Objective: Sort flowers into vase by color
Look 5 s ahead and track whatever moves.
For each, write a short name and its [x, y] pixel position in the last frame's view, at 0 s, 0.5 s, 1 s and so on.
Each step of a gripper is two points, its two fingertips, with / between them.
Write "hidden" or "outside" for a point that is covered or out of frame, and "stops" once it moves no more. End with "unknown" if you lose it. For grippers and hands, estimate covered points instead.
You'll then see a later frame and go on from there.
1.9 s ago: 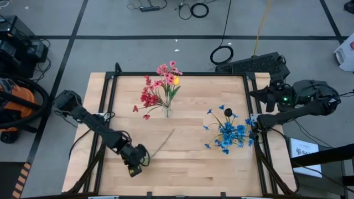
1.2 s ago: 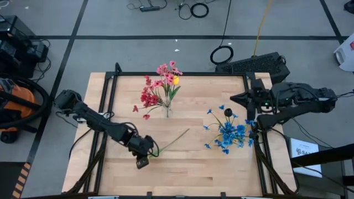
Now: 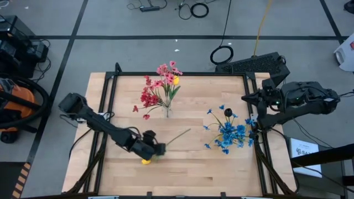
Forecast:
robot's left gripper: [160, 150]/[165, 151] [152, 169]/[157, 171] [147, 165]/[152, 167] [136, 153]/[142, 155] [137, 146]/[143, 145] [142, 144]/[148, 143] [148, 135]/[154, 135] [159, 138]/[165, 137] [164, 139]/[169, 138] [174, 137]/[178, 134] [183, 136]/[187, 133]
robot's right gripper: [241, 98]/[241, 98] [242, 98]/[242, 98] [242, 98]/[242, 98] [242, 98]/[242, 98] [242, 98]/[242, 98] [245, 90]/[245, 90] [237, 94]/[237, 94] [241, 99]/[241, 99] [229, 113]/[229, 113] [229, 118]/[229, 118] [229, 118]/[229, 118]

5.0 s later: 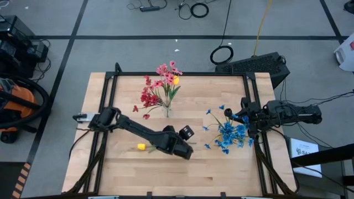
yellow tulip with green stem: [165, 145] [165, 145] [165, 145] [165, 145] [165, 145] [165, 145] [165, 145] [165, 144] [166, 141] [167, 139] [170, 138]
glass vase with pink flowers: [161, 90] [161, 90] [161, 90] [161, 90] [161, 90] [161, 90] [161, 90] [161, 90] [161, 90] [161, 90] [170, 87]
robot's left gripper: [183, 136]/[187, 133] [185, 137]/[189, 134] [183, 135]/[187, 132] [187, 133]/[191, 129] [174, 142]/[178, 137] [167, 148]/[170, 143] [169, 147]/[171, 142] [171, 143]/[172, 141] [171, 142]/[171, 142] stops

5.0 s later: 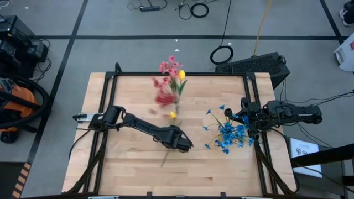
yellow tulip with green stem: [170, 138] [172, 142] [174, 141] [178, 133] [184, 128] [193, 121] [192, 95] [194, 93] [195, 91] [196, 90] [202, 87]
glass vase with pink flowers: [170, 87] [195, 85] [195, 86] [195, 86] [195, 86] [195, 86] [195, 86] [195, 85] stops
robot's left gripper: [171, 144]/[171, 144] [167, 150]/[167, 150] [171, 149]/[171, 149] [173, 139]/[173, 139] [176, 130]/[176, 130] [193, 120]/[193, 120] [192, 98]/[192, 98] [197, 94]/[197, 94] [197, 92]/[197, 92] [197, 93]/[197, 93] [195, 91]/[196, 93]

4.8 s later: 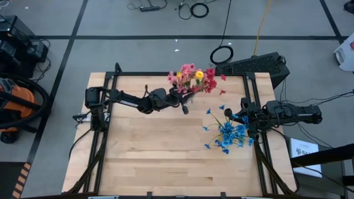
yellow tulip with green stem: [196, 85] [210, 89] [218, 92] [218, 91] stops
robot's left gripper: [196, 91]/[196, 92] [195, 90]/[196, 94] [195, 92]/[197, 96] [197, 99]/[199, 103] [201, 103]/[202, 106] [209, 97]/[210, 101] [222, 91]/[224, 94] [222, 93]/[223, 97] [221, 91]/[222, 95] [199, 103]/[200, 107] [176, 126]/[178, 129]

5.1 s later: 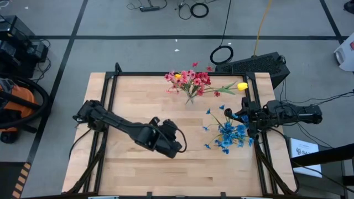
yellow tulip with green stem: [220, 90] [220, 90] [219, 89] [217, 88] [213, 90] [212, 92] [210, 95] [207, 98] [205, 101] [204, 103] [200, 104]
robot's left gripper: [174, 129]/[176, 132] [165, 131]/[166, 134] [165, 130]/[166, 132] [161, 123]/[163, 126] stops
robot's right gripper: [229, 117]/[229, 117] [233, 100]/[233, 100] [239, 96]/[239, 96] [240, 82]/[240, 82] [221, 82]/[221, 82] [217, 86]/[217, 86] [214, 94]/[215, 93] [212, 98]/[213, 93] [211, 104]/[212, 96] [209, 107]/[209, 100] [205, 108]/[205, 100]

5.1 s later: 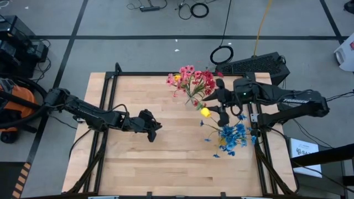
yellow tulip with green stem: [199, 104] [202, 106] [203, 102] [207, 102] stops
robot's left gripper: [161, 124]/[162, 126] [161, 124]/[162, 126] [161, 124]/[162, 126] [161, 124]/[162, 126] [162, 121]/[163, 124] [157, 111]/[157, 114] [147, 107]/[147, 107] [143, 110]/[143, 110] [139, 112]/[139, 112] stops
robot's right gripper: [203, 108]/[203, 101] [197, 103]/[197, 103] [205, 90]/[205, 90] [230, 88]/[230, 88] [249, 88]/[249, 88] [251, 92]/[251, 92] [251, 96]/[251, 96] [249, 95]/[249, 95] [250, 97]/[250, 97] [231, 96]/[231, 96] [223, 101]/[223, 101]

